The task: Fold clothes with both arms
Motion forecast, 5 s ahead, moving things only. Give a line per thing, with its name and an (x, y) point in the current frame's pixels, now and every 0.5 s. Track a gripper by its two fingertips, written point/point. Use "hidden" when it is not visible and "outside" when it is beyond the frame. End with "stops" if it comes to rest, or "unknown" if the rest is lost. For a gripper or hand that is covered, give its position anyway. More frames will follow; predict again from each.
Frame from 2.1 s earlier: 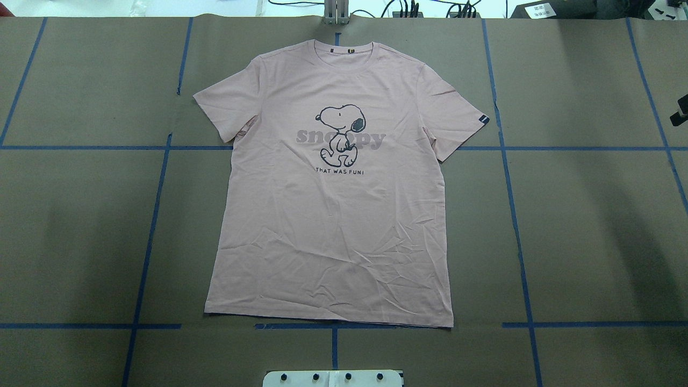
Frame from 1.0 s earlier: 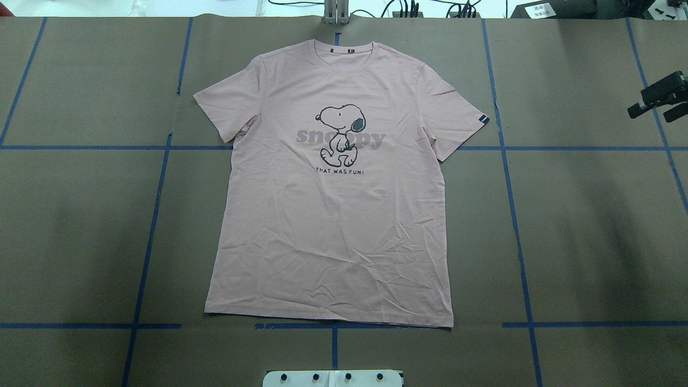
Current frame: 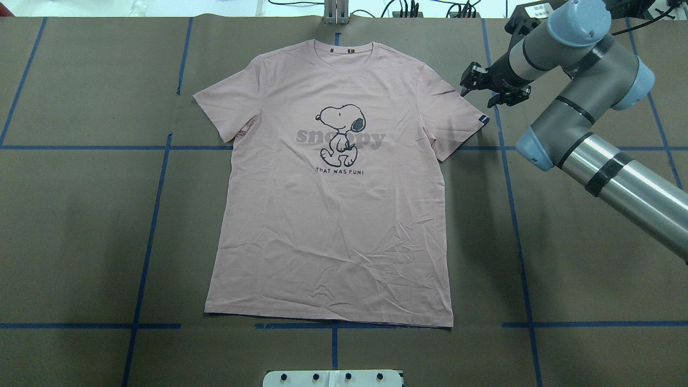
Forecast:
robot's left gripper: outside outside outside outside outside outside outside outside (75, 84)/(110, 86) (150, 87)/(183, 89) (182, 99)/(205, 101)
robot's right gripper: (462, 94)/(488, 105) (464, 102)/(486, 111) (472, 108)/(493, 117) (479, 114)/(492, 120) (479, 115)/(480, 115) (443, 94)/(444, 94) (396, 98)/(396, 98) (375, 94)/(397, 103) (389, 63)/(421, 81) (426, 70)/(459, 90) (431, 73)/(464, 91)

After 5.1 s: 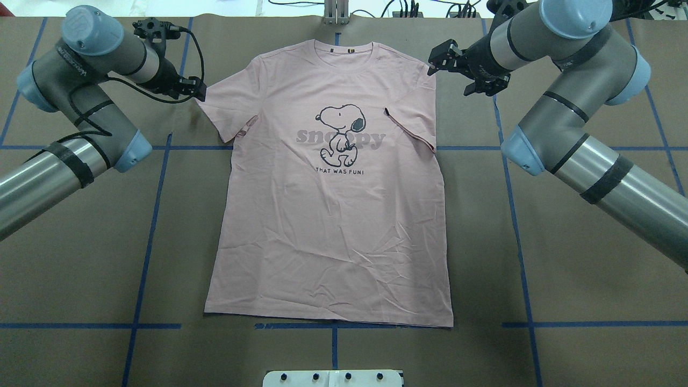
robot's left gripper: (184, 100)/(205, 102) (196, 100)/(202, 101) (223, 90)/(223, 90) (266, 97)/(267, 97) (275, 90)/(275, 90) (275, 86)/(290, 85) (258, 93)/(290, 91) (216, 122)/(247, 121) (203, 130)/(234, 128) stops
robot's right gripper: (431, 73)/(464, 91) (432, 74)/(465, 92) (431, 75)/(465, 92) (432, 76)/(466, 93) (432, 77)/(466, 93) (430, 77)/(464, 94) (406, 95)/(439, 115) (386, 190)/(420, 212) (414, 276)/(446, 299) (426, 298)/(455, 320) (431, 304)/(458, 324)

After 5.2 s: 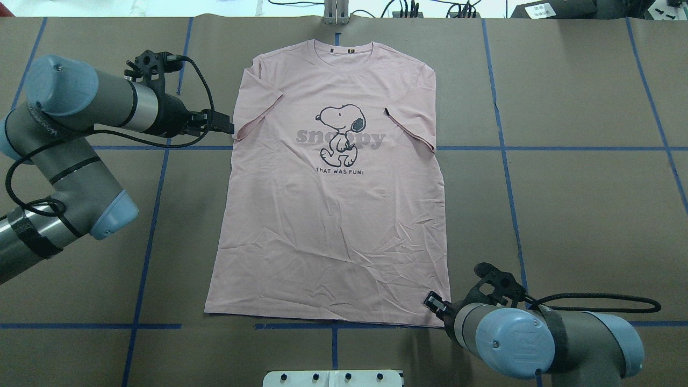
pink Snoopy T-shirt: (334, 189) (334, 189) (334, 189) (334, 189) (334, 189) (334, 189) (336, 195) (340, 205) (343, 215) (341, 189) (339, 156)
robot's left gripper: (202, 132)/(233, 130) (202, 132)/(234, 130) (205, 133)/(236, 127) (202, 200)/(234, 188) (205, 293)/(238, 278) (200, 312)/(232, 299) (210, 312)/(225, 306) (224, 313)/(225, 312) (237, 351)/(238, 350) (249, 265)/(250, 265) (238, 162)/(238, 162)
robot's right gripper: (432, 306)/(457, 325) (437, 316)/(449, 325) (440, 321)/(441, 321) (440, 319)/(441, 319) (438, 317)/(438, 317) (437, 312)/(438, 313) (437, 312)/(438, 313) (441, 312)/(442, 313) (474, 325)/(475, 325) (452, 247)/(453, 248) (439, 148)/(440, 149)

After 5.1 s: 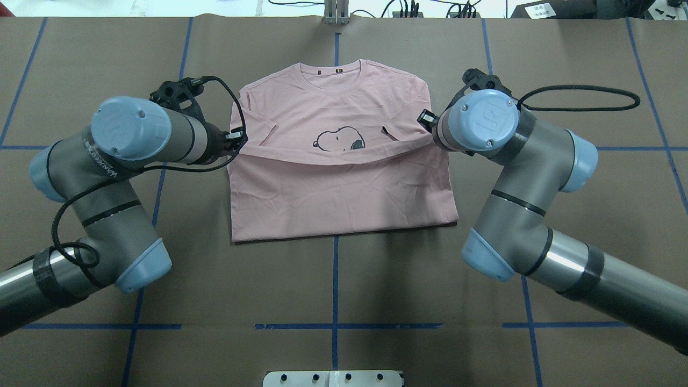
pink Snoopy T-shirt: (339, 152) (337, 143) (337, 139) (337, 139) (337, 139) (337, 139) (337, 139) (337, 139) (337, 139) (337, 139) (366, 181)
robot's left gripper: (235, 153)/(236, 152) (222, 118)/(222, 118) (230, 105)/(231, 105) (233, 105)/(234, 105) (236, 101)/(243, 99) (237, 104)/(252, 98) (240, 102)/(251, 98) stops
robot's right gripper: (439, 138)/(440, 138) (433, 94)/(433, 95) (427, 88)/(428, 89) (427, 90)/(427, 90) (419, 85)/(428, 90) (419, 112)/(449, 132) (434, 167)/(463, 189) (437, 181)/(459, 198) (442, 187)/(454, 195) (451, 198)/(451, 198) (466, 260)/(466, 260)

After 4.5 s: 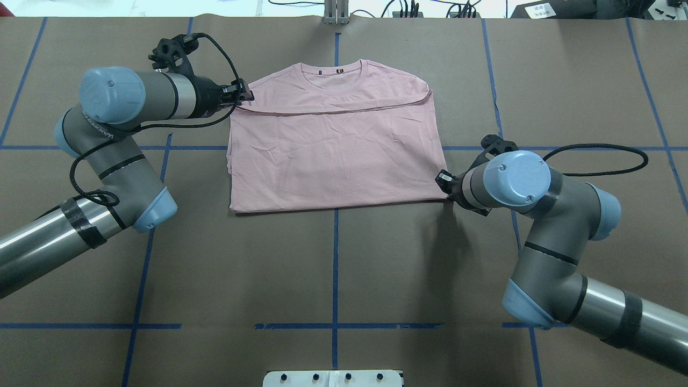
pink Snoopy T-shirt: (337, 139) (368, 183) (384, 212) (392, 230) (399, 246) (399, 246) (399, 246) (399, 246) (399, 246) (394, 244) (384, 239)
robot's left gripper: (242, 101)/(253, 96) (242, 102)/(254, 96) (239, 117)/(251, 110) (248, 146)/(260, 137) (245, 200)/(264, 188) (244, 232)/(266, 219) (252, 245)/(274, 233) (252, 247)/(272, 236) (258, 245)/(268, 240) (261, 235)/(262, 235) (230, 178)/(230, 178)
robot's right gripper: (452, 199)/(452, 199) (466, 264)/(466, 265) (475, 365)/(477, 366) (460, 338)/(493, 360) (478, 210)/(515, 240) (493, 158)/(529, 184) (494, 154)/(529, 180) (492, 154)/(527, 180) (490, 154)/(525, 179) stops

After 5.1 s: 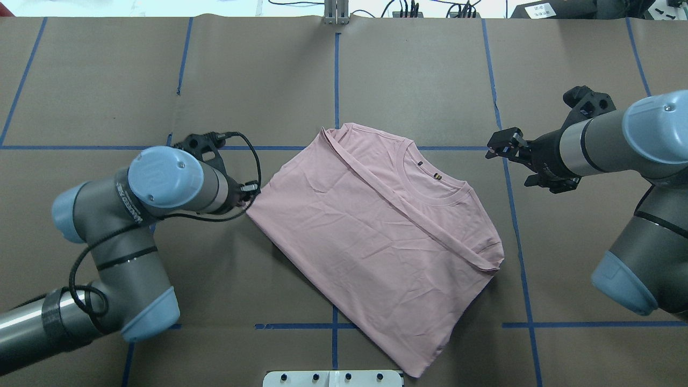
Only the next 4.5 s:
pink Snoopy T-shirt: (382, 239) (334, 199) (321, 187) (313, 178) (311, 175) (311, 175) (311, 175) (311, 175) (311, 176) (314, 181)
robot's left gripper: (228, 168)/(229, 168) (242, 92)/(242, 92) (228, 77)/(235, 75) (220, 96)/(240, 89) (216, 101)/(237, 94) (217, 103)/(237, 95) (217, 103)/(237, 96) (218, 104)/(236, 97) (229, 110)/(247, 101) (238, 180)/(257, 168)
robot's right gripper: (485, 154)/(521, 179) (482, 154)/(518, 179) (445, 172)/(480, 196) (376, 237)/(410, 262) (348, 255)/(378, 279) (350, 250)/(376, 273) (354, 254)/(370, 268) (362, 261)/(363, 262) (363, 261)/(364, 262) (367, 269)/(368, 269)

